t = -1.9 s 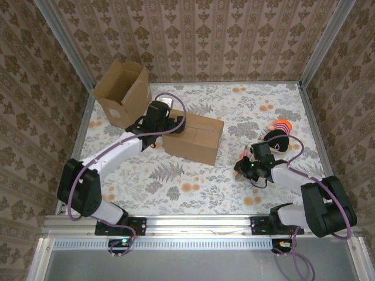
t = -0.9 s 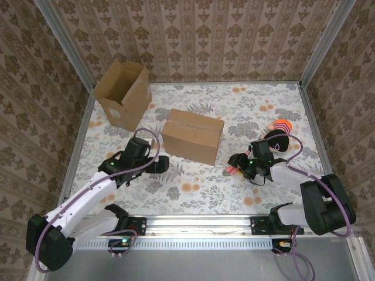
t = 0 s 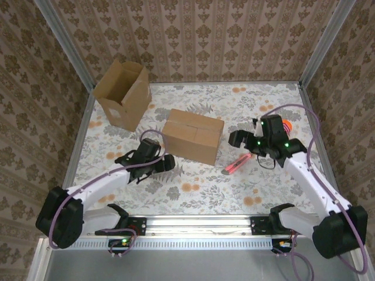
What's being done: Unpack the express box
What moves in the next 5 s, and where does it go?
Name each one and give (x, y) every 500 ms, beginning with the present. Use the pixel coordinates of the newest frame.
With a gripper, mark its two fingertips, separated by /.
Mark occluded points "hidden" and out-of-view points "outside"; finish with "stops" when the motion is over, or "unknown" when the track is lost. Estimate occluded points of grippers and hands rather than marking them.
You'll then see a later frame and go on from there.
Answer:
robot's left gripper: (154, 165)/(171, 162) (154, 157)/(171, 152) (152, 147)/(168, 141) (148, 150)/(165, 143) (157, 141)/(172, 133) (169, 133)/(182, 124) (173, 134)/(185, 124) (173, 134)/(185, 125) (174, 135)/(185, 125) (177, 137)/(188, 127) (181, 137)/(191, 129)
robot's right gripper: (231, 139)/(249, 146) (213, 119)/(228, 121) (196, 131)/(212, 132) (197, 132)/(213, 133) (197, 132)/(214, 133) (197, 132)/(214, 133) (197, 132)/(213, 133) (196, 129)/(214, 126) (195, 131)/(214, 124) (198, 128)/(216, 118) (203, 124)/(220, 113)

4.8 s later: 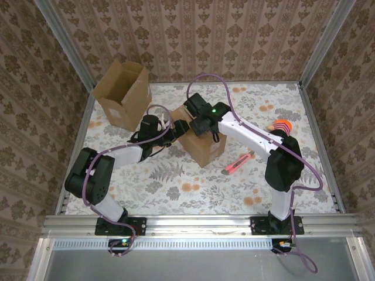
taped cardboard box: (198, 135) (200, 134) (202, 133) (203, 132) (203, 132) (201, 133) (194, 137) (187, 136) stops
brown teddy bear: hidden hidden hidden (203, 128) (203, 128) (202, 130) (193, 135) (188, 135) stops
robot's left gripper: (179, 137)/(190, 128) (182, 138)/(192, 130) (182, 140)/(191, 132) (183, 140)/(193, 132) (183, 139)/(193, 131) (175, 120)/(189, 115) (170, 135)/(189, 133) (165, 136)/(187, 139) (158, 133)/(179, 141) (163, 129)/(171, 133) (164, 130)/(164, 131)
robot's right gripper: (201, 125)/(218, 115) (206, 119)/(222, 108) (216, 106)/(231, 94) (210, 113)/(225, 101) (212, 113)/(217, 109) (213, 115)/(213, 115) (207, 126)/(208, 126) (204, 129)/(204, 129) (202, 129)/(203, 129) (202, 127)/(203, 127) (205, 129)/(205, 130)

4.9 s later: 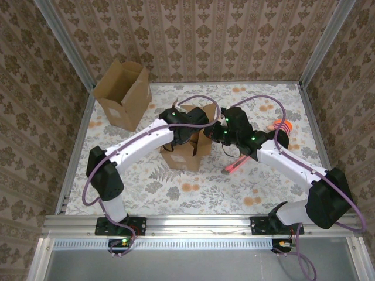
robot's left gripper: (164, 130)/(165, 130) (161, 134)/(162, 134) (158, 129)/(177, 133) (182, 106)/(196, 117) (185, 120)/(195, 134) (182, 116)/(188, 128) (182, 116)/(182, 117) (176, 110)/(176, 111) (166, 115)/(167, 116) (162, 120)/(162, 120) (165, 119)/(165, 120)
robot's right gripper: (205, 129)/(205, 130) (205, 130)/(206, 131) (207, 130)/(207, 130) (207, 131)/(208, 131) (208, 131)/(209, 131) (208, 131)/(209, 131) (208, 132)/(209, 132) (207, 126)/(208, 126) (204, 123)/(205, 122) (201, 123)/(203, 122) (201, 121)/(213, 109)

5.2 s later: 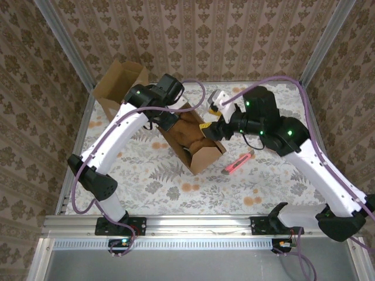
taped cardboard box: (190, 137) (190, 139) (191, 139) (191, 140) (193, 139) (194, 138) (195, 136) (197, 132) (200, 130) (197, 131) (192, 129)
brown teddy bear: (189, 135) (189, 136) (190, 137) (191, 137) (193, 137) (193, 136) hidden hidden hidden (192, 126) (191, 123)
robot's right gripper: (201, 126)/(209, 112) (188, 140)/(188, 139) (180, 139)/(180, 139) (182, 141)/(182, 140) (189, 138)/(189, 138) (191, 143)/(199, 131) (188, 140)/(202, 126) (194, 132)/(204, 125) (199, 128)/(200, 127) (200, 131)/(201, 131) (200, 131)/(201, 131)

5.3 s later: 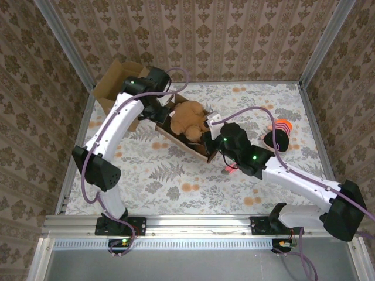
taped cardboard box: (189, 127) (186, 122) (184, 116) (188, 109) (187, 105) stops
brown teddy bear: (190, 121) (210, 110) (233, 102) (261, 107) (263, 117) (263, 118) (260, 116) (252, 114) stops
robot's left gripper: (159, 120)/(160, 120) (155, 121)/(155, 121) (154, 112)/(154, 112) (157, 108)/(157, 108) (157, 104)/(162, 103) (153, 97)/(171, 93) (150, 90)/(170, 94) (138, 109)/(159, 113) (134, 117)/(156, 120) (133, 120)/(155, 124) (132, 122)/(154, 126)
robot's right gripper: (201, 130)/(202, 129) (208, 120)/(209, 120) (238, 113)/(239, 112) (264, 115)/(265, 115) (264, 123)/(266, 123) (268, 122)/(270, 122) (264, 114)/(266, 115) (256, 106)/(257, 107) (253, 110)/(254, 111) (252, 106)/(258, 114) (255, 99)/(268, 112)

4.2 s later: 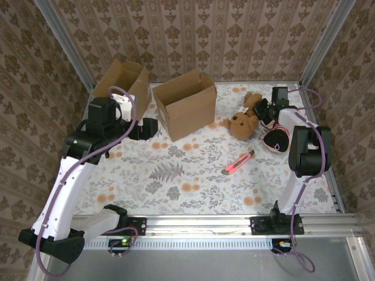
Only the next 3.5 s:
robot's left gripper: (133, 119)/(155, 123) (133, 121)/(155, 125) (126, 119)/(149, 122) (113, 129)/(136, 129) (107, 141)/(128, 139) (113, 131)/(133, 131) stops
robot's right gripper: (254, 110)/(254, 111) (251, 104)/(262, 116) (261, 92)/(276, 104) (268, 113)/(290, 117) (261, 134)/(282, 135) (251, 130)/(272, 129) (247, 133)/(267, 132) (250, 127)/(270, 127)

